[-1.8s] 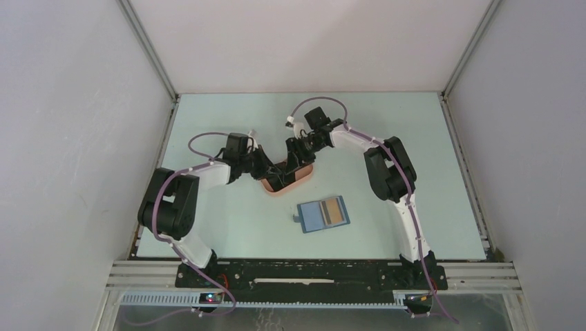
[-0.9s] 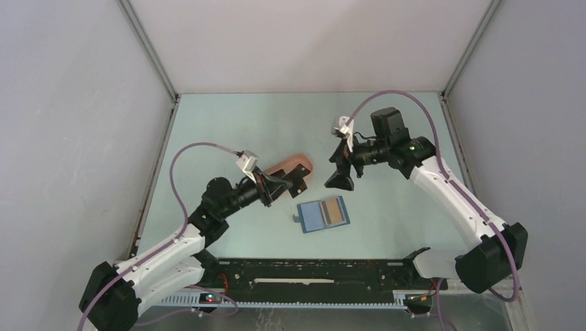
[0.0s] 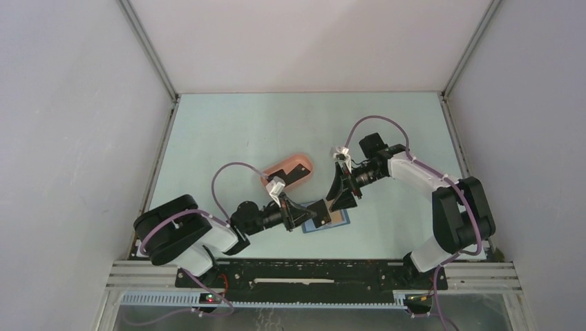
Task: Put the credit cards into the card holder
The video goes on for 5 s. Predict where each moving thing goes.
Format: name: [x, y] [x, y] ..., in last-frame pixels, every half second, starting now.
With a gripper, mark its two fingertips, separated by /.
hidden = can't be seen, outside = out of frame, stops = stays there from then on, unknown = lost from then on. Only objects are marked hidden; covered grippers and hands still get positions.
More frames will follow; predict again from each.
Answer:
robot's right gripper: [329, 209]/[326, 199] [323, 212]/[323, 212] [320, 219]/[320, 219] [321, 218]/[321, 218] [320, 220]/[320, 220] [320, 221]/[320, 221] [320, 222]/[320, 222] [333, 210]/[332, 197] [347, 217]/[343, 202] stops

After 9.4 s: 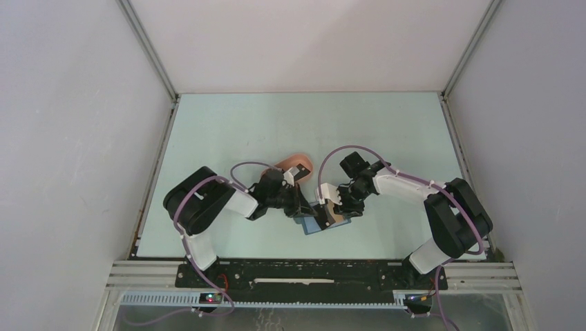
black credit card: [322, 216] [324, 216] [325, 215] [327, 214] [328, 213] [330, 213] [333, 212] [335, 211] [336, 210] hidden hidden
robot's left gripper: [317, 215]/[317, 215] [317, 214]/[317, 214] [319, 213]/[319, 213] [320, 212]/[322, 211] [321, 211]/[324, 210] [322, 210]/[324, 209] [322, 210]/[325, 209] [322, 210]/[325, 208] [321, 207]/[325, 205] [319, 206]/[323, 204] [312, 206]/[315, 204]
robot's right gripper: [345, 218]/[343, 209] [345, 218]/[342, 209] [345, 218]/[342, 209] [345, 219]/[342, 208] [345, 217]/[342, 204] [332, 222]/[330, 216] [315, 221]/[315, 221] [319, 214]/[319, 214] [325, 210]/[325, 210] [331, 204]/[331, 204] [325, 211]/[325, 211]

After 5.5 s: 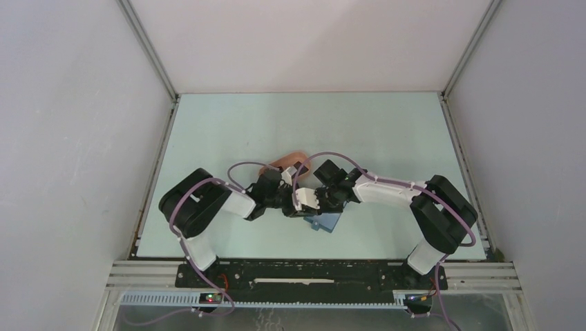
blue card holder: [328, 209] [328, 209] [328, 209] [328, 209] [328, 207] [330, 203] [329, 201] [328, 201] [327, 201] [317, 206] [316, 207]
black credit card: hidden hidden [334, 200] hidden hidden hidden hidden [331, 192] [331, 193] [323, 200] [322, 201]
robot's left gripper: [314, 213]/[316, 212] [315, 214]/[316, 213] [312, 212]/[315, 211] [315, 214]/[317, 214] [316, 215]/[317, 215] [315, 216]/[317, 216] [315, 217]/[317, 216] [309, 201]/[312, 201] [285, 183]/[293, 187] [273, 179]/[290, 185] [267, 159]/[286, 161]
robot's right gripper: [325, 211]/[325, 211] [327, 207]/[327, 207] [324, 205]/[324, 205] [325, 209]/[325, 209] [326, 205]/[326, 205] [329, 200]/[329, 200] [331, 196]/[331, 193] [335, 176]/[340, 168] [337, 190]/[343, 185] [334, 203]/[338, 199] [329, 176]/[336, 158]

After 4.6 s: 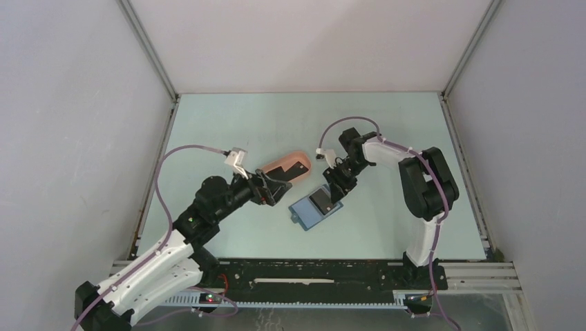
robot's left gripper: [273, 178]/[290, 183] [265, 162]/[285, 163] [249, 174]/[268, 170] [254, 177]/[265, 173] [260, 185]/[268, 182] [263, 184]/[267, 183] stops
robot's right gripper: [333, 203]/[337, 198] [324, 173]/[331, 154] [285, 163]/[293, 158] [277, 169]/[286, 166] [276, 170]/[287, 167] [272, 175]/[281, 173] [268, 176]/[277, 177] [272, 172]/[283, 170] stops

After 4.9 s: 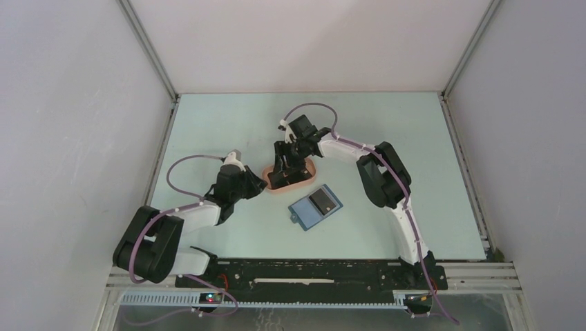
pink oval tray: [290, 176] [292, 178] [294, 180] [291, 182] [287, 184] [289, 184] [291, 184] [290, 179] [286, 169] [282, 170] [278, 174]
black credit card: [299, 176] [301, 179] [303, 183] [300, 187] [297, 189] [298, 189] [301, 186] [300, 178] [295, 171] [290, 174] [286, 179]
black credit card: [278, 179] [280, 181] [282, 182] [279, 183] [277, 185] [277, 185] [280, 186] [280, 182] [274, 171] [269, 169] [265, 174]
robot's left gripper: [265, 183]/[266, 183] [266, 183]/[267, 183] [267, 183]/[268, 183] [263, 180]/[263, 180] [260, 183]/[260, 183] [261, 184]/[261, 184] [264, 186]/[265, 186] [262, 185]/[269, 183] [261, 184]/[267, 181] [261, 181]/[271, 179] [258, 171]/[274, 169]
robot's right gripper: [275, 174]/[286, 173] [270, 176]/[280, 176] [269, 176]/[277, 177] [286, 165]/[291, 160] [306, 179]/[310, 168] [308, 176]/[309, 173] [308, 168]/[308, 168] [302, 156]/[302, 156] [302, 149]/[302, 149] [301, 156]/[301, 156] [300, 161]/[300, 161]

